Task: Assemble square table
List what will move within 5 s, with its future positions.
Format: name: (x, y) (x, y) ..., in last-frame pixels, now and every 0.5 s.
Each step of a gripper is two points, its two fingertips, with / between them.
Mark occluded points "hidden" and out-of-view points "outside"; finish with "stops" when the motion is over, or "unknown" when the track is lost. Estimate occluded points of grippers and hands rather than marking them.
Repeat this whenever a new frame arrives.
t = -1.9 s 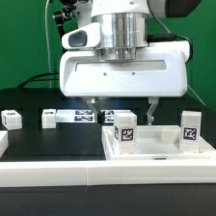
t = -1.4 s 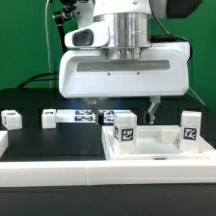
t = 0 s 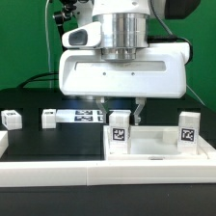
white square tabletop: (151, 147) (151, 147) (152, 146) (152, 146) (152, 146) (152, 146) (152, 146) (151, 146) (149, 146) (147, 147) (145, 147)
white table leg: (119, 133) (121, 133) (123, 132) (123, 132) (123, 132) (123, 132) (123, 132) (122, 132) (118, 132) (114, 132) (111, 131)
white table leg: (188, 133) (189, 133) (190, 132) (189, 132) (189, 132) (189, 132) (189, 132) (188, 132) (185, 133) (182, 134) (179, 135)
gripper: (113, 123)/(130, 124) (116, 122)/(129, 124) (124, 122)/(129, 125) (125, 121)/(129, 126) (116, 121)/(138, 128) (108, 123)/(143, 126) (106, 124)/(145, 125) (104, 125)/(142, 124) (114, 125)/(132, 124) (108, 123)/(124, 125) (102, 122)/(119, 125)

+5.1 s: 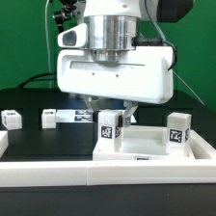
gripper: (99, 122)/(122, 126) (104, 107)/(132, 112) (107, 107)/(135, 112) (114, 104)/(138, 110) (118, 105)/(140, 110) (119, 106)/(138, 111) (121, 106)/(138, 112) (136, 109)/(140, 118) (142, 113)/(141, 122) (144, 119)/(145, 130) (142, 123)/(143, 134)

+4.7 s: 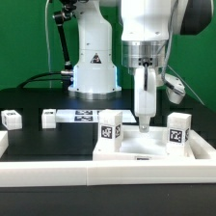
white square tabletop: (144, 146) (144, 146) (144, 147) (145, 147) (144, 147) (142, 146) (140, 146) (132, 143) (128, 140) (128, 137) (128, 135)
white table leg: (110, 131) (110, 131) (111, 132) (112, 133) (114, 134) (119, 134) (124, 135) (132, 134) (143, 132) (158, 128) (164, 122)
white table leg: (178, 135) (178, 135) (179, 135) (180, 135) (181, 134) (182, 131) (182, 128) (176, 123) (171, 119) (167, 114) (154, 110)
gripper: (144, 119)/(145, 130) (141, 126)/(142, 138) (139, 129)/(140, 140) (139, 133)/(140, 135) (139, 133)/(139, 135) (124, 132)/(125, 133) (119, 132)/(121, 134) (103, 131)/(105, 133) (95, 132)/(98, 132) (93, 133)/(96, 133) (92, 133)/(95, 134)

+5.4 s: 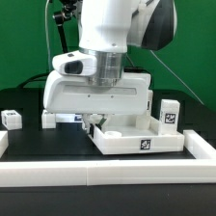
white square tabletop: (129, 133) (123, 131) (120, 132) (116, 132) (117, 133) (131, 138) (142, 142) (145, 144) (148, 145) (150, 146) (147, 145)
white table leg: (169, 117) (162, 113) (154, 111) (146, 108) (142, 107) (153, 112) (162, 115) (165, 116) (168, 117) (171, 118) (171, 118)
white table leg: (144, 107) (126, 103) (112, 104) (99, 105) (90, 107) (100, 111) (108, 114) (111, 115) (113, 116) (116, 117) (116, 116)
gripper: (93, 134)/(96, 134) (93, 136)/(95, 136) (99, 137)/(100, 137) (99, 139)/(100, 138) (121, 146)/(121, 145) (139, 152)/(138, 151) (152, 154)/(151, 153) (158, 158)/(157, 156) (146, 144)/(142, 131) (111, 111)/(113, 102) (98, 111)/(106, 102)

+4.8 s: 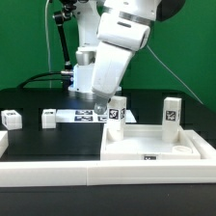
gripper: (100, 112)/(105, 102) (89, 111)/(105, 105) (50, 109)/(77, 106) (47, 109)/(78, 109) (30, 109)/(61, 107) (31, 109)/(62, 109) (37, 109)/(67, 109) (35, 111)/(64, 108) (32, 114)/(61, 113) (32, 117)/(61, 117) (32, 118)/(61, 117)

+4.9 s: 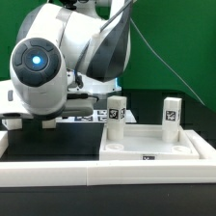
white table leg: (49, 118) (49, 118) (49, 118) (50, 118) (50, 116) (48, 113) (50, 102) (47, 99) (56, 100) (72, 103) (82, 107)
gripper: (33, 118)/(61, 117) (34, 119)/(62, 118) (35, 121)/(63, 120) (43, 121)/(56, 121) (42, 118)/(55, 118) (40, 109)/(53, 109) (42, 102)/(56, 102) (39, 96)/(55, 97) (41, 93)/(57, 94) (41, 97)/(58, 99) (86, 99)/(103, 101)

